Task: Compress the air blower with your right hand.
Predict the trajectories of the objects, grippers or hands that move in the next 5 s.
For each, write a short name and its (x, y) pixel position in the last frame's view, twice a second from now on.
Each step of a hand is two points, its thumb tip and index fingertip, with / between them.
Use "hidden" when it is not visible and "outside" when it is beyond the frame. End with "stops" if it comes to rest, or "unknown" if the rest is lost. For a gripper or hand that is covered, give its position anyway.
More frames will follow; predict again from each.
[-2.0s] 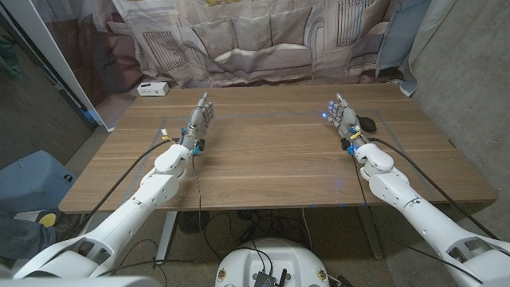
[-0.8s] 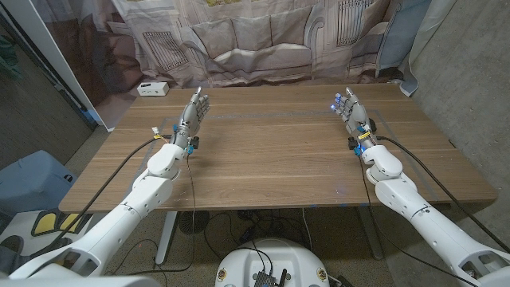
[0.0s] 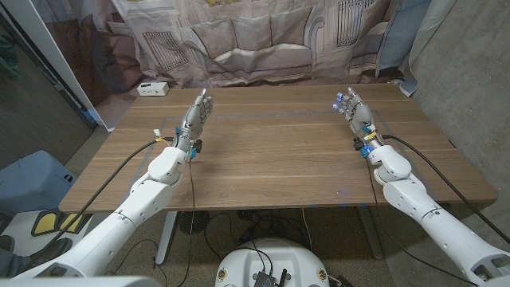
left robot hand: (204, 89)/(210, 98) (203, 88)/(208, 96) (206, 88)/(210, 96) (208, 87)/(212, 95) (210, 86)/(213, 94) (211, 85)/(214, 93) (211, 85)/(214, 93) stops
right robot hand: (349, 88)/(339, 95) (355, 86)/(347, 92) (362, 85)/(354, 91) (368, 85)/(361, 90) (374, 83)/(366, 88) (375, 83)/(370, 88) (376, 84)/(374, 88) (376, 85)/(377, 88) (373, 87)/(379, 87) (370, 90)/(382, 87) (368, 92)/(384, 88)

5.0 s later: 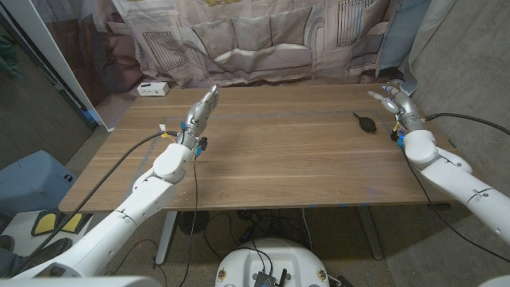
right robot hand: (368, 92)/(384, 88) (365, 96)/(382, 89) (362, 100)/(378, 91) (362, 103)/(377, 94) (362, 107)/(377, 96) (362, 111)/(376, 99) (361, 112)/(375, 103) (360, 114)/(375, 106) (360, 117)/(375, 109) (359, 120)/(375, 113) (359, 122)/(374, 116)

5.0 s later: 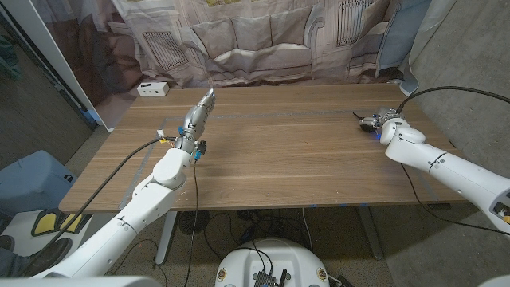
black rubber air blower: (366, 124) (366, 124) (366, 124) (366, 124) (366, 124) (366, 123) (367, 119) (367, 111) (366, 105) (365, 98) (364, 94)
right robot hand: (359, 122)/(374, 116) (360, 123)/(372, 116) (360, 124)/(372, 117) (360, 125)/(372, 117) (361, 125)/(372, 117) (361, 125)/(372, 117) (362, 123)/(373, 113) (362, 116)/(373, 106) (362, 111)/(373, 99) (362, 105)/(372, 92) (362, 101)/(372, 88)

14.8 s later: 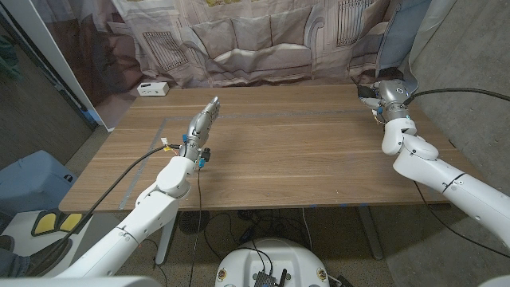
black rubber air blower: (366, 92) (365, 95) (364, 98) (363, 101) (363, 105) (363, 108) (363, 111) (363, 115) (363, 118) stops
right robot hand: (361, 100)/(374, 86) (361, 103)/(373, 89) (360, 106)/(372, 92) (360, 108)/(371, 96) (361, 112)/(371, 100) (361, 115)/(371, 103) (361, 117)/(371, 107) (361, 120)/(371, 110) (361, 123)/(371, 113) stops

